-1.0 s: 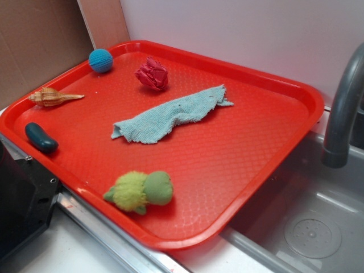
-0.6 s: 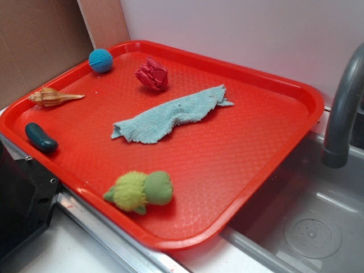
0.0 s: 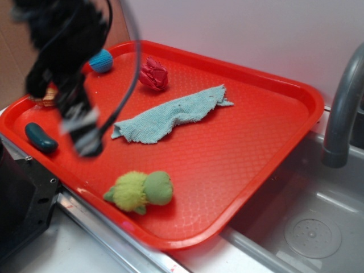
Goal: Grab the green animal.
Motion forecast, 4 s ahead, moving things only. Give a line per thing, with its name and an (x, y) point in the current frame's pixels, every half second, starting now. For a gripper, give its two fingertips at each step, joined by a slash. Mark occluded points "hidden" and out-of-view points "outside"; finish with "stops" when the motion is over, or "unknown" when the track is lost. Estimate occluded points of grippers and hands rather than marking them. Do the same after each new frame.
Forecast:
green plush animal: (140, 192) (140, 192) (140, 192) (140, 192) (142, 192) (146, 191) (111, 168) (20, 110) (11, 33)
robot's right gripper: (83, 114)/(93, 146) (67, 191)/(59, 241) (68, 186)/(58, 238) (117, 183)/(108, 233) (144, 186)/(140, 231) (155, 194)/(155, 235) (130, 195)/(133, 222) (5, 135)/(15, 148) (22, 53)/(40, 58)

